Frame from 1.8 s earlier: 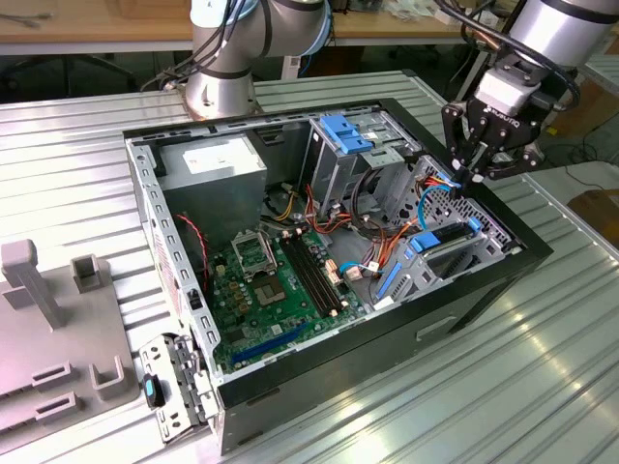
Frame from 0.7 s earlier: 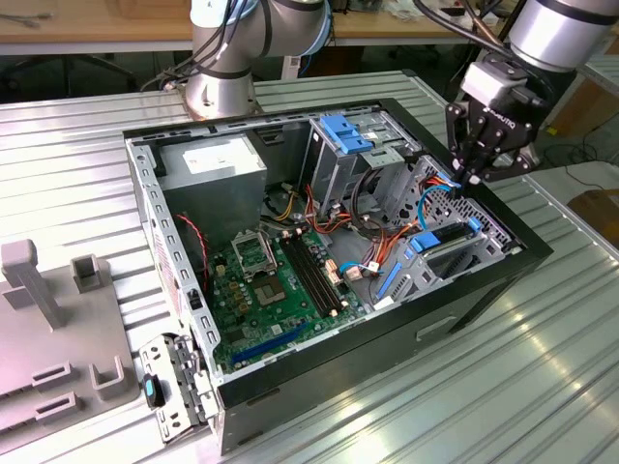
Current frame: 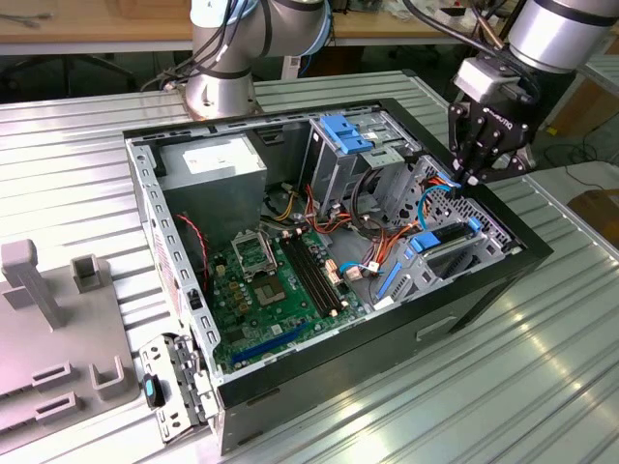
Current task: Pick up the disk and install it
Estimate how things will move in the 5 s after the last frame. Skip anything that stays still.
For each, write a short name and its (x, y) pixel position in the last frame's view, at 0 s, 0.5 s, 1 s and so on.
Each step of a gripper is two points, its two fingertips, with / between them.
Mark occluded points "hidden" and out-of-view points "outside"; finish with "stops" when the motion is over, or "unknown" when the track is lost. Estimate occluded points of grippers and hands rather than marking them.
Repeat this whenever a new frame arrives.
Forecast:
black power connector with red and orange wires: (456, 188) (458, 193) (460, 200) (462, 207) (462, 213) (459, 218) (459, 220) stops
gripper: (460, 184)/(464, 187) (461, 185)/(464, 188) (470, 194)/(473, 198) (472, 200)/(475, 204) (470, 205)/(473, 209) (468, 209)/(471, 212) stops

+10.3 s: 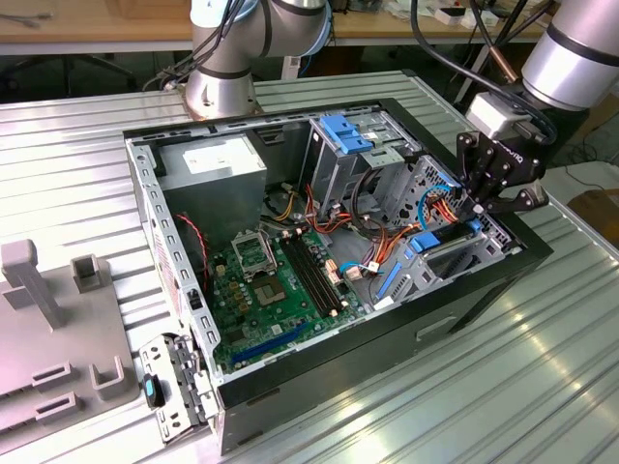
gripper: (468, 213)/(468, 214) (468, 213)/(469, 213) (471, 210)/(471, 210) (480, 197)/(480, 198) (484, 191)/(485, 192) (481, 184)/(482, 185) (474, 180)/(474, 181) (466, 177)/(467, 177) (465, 178)/(465, 178) (458, 174)/(471, 184) (459, 178)/(472, 187)

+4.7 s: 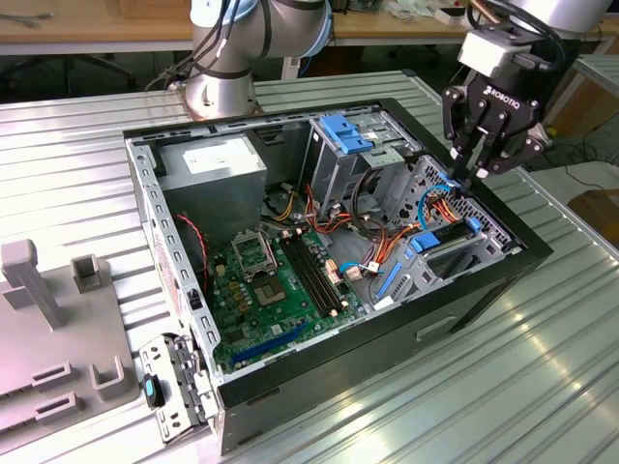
blue SATA cable connector: (455, 192) (455, 192) (454, 193) (454, 195) (454, 196) (455, 198) (455, 200) (455, 203) (456, 207) (456, 212) (455, 216)
gripper: (458, 175)/(471, 185) (459, 179)/(472, 188) (458, 181)/(471, 190) (462, 185)/(466, 188) (462, 185)/(466, 188) (461, 186)/(470, 192) (461, 189)/(470, 195) (464, 194)/(468, 197) (464, 198)/(468, 201) (465, 202)/(469, 205) (464, 207)/(468, 210)

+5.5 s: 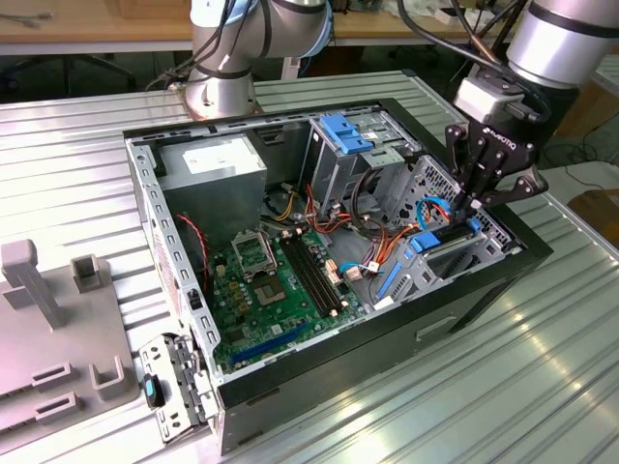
blue SATA cable connector: (454, 218) (452, 219) (451, 220) (449, 221) (447, 222) (446, 223) (446, 224) stops
gripper: (462, 209)/(466, 212) (462, 211)/(465, 214) (463, 213)/(466, 216) (460, 214)/(463, 217) (457, 213)/(460, 216) (456, 213)/(459, 217) (457, 216)/(460, 220) (455, 217)/(458, 220) stops

